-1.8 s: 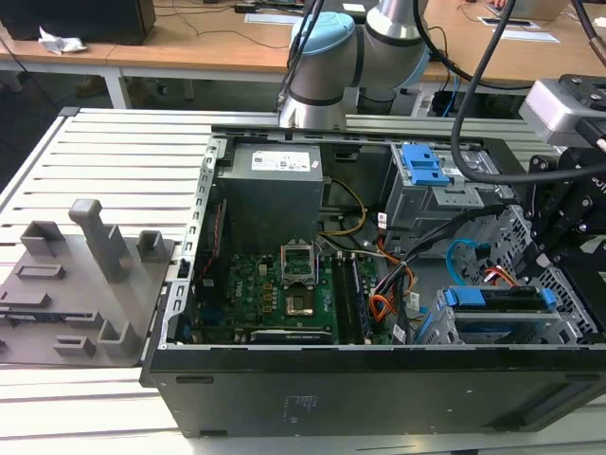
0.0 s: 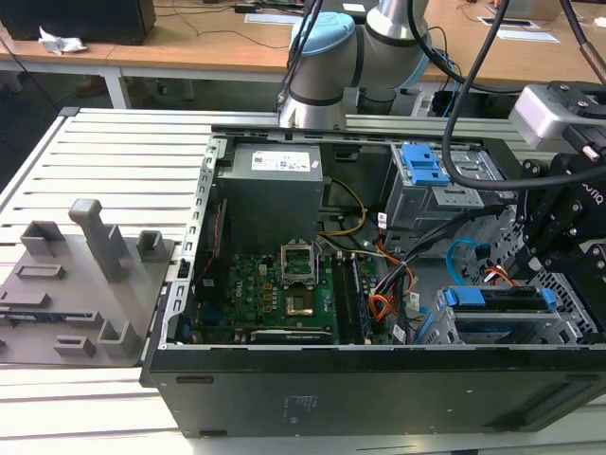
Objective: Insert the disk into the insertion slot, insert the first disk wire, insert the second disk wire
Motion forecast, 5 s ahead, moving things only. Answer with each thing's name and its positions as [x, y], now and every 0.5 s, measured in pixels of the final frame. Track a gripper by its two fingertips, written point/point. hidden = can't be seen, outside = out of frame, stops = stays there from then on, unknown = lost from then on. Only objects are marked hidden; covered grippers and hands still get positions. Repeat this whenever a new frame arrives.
gripper: [519, 268]/[520, 269] [518, 266]/[521, 271] [514, 258]/[526, 279] [510, 251]/[521, 272] [505, 242]/[516, 262] [501, 239]/[512, 259] [490, 237]/[502, 257] [477, 239]/[489, 258] [477, 241]/[489, 260] [482, 249]/[484, 253] [482, 249]/[485, 253]

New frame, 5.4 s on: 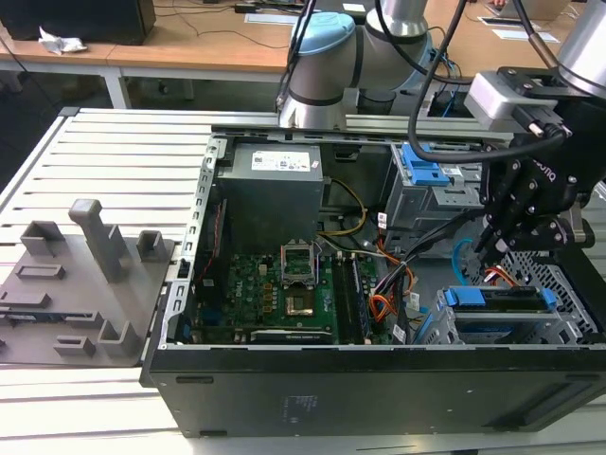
blue SATA data cable: [467, 258] [468, 258] [469, 259] [468, 260] [468, 260] [468, 261] [468, 262] [470, 265] [472, 267] stops
gripper: [487, 249]/[490, 253] [495, 249]/[497, 253] [493, 251]/[496, 255] [492, 254]/[495, 258] [491, 255]/[493, 260] [490, 257]/[492, 262] [489, 259]/[492, 264] [494, 268]/[496, 273] [497, 273]/[500, 278] [501, 276]/[504, 281] [505, 278]/[507, 282]

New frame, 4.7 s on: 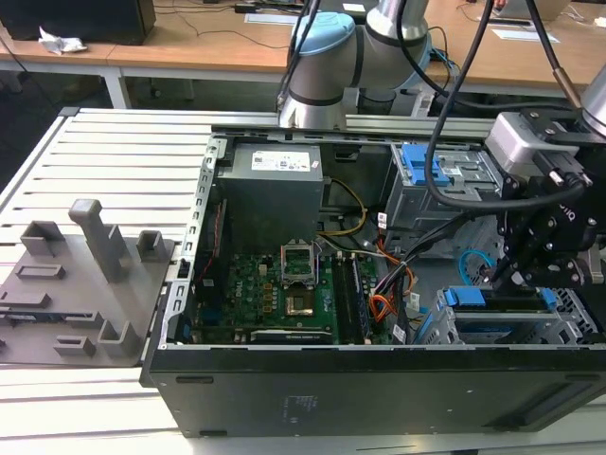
gripper: [502, 277]/[505, 282] [505, 278]/[508, 283] [504, 282]/[507, 287] [504, 283]/[506, 288] [503, 278]/[509, 290] [513, 265]/[520, 276] [523, 252]/[530, 263] [525, 254]/[529, 260] [527, 256]/[527, 257] [519, 263]/[519, 263] [501, 266]/[501, 266]

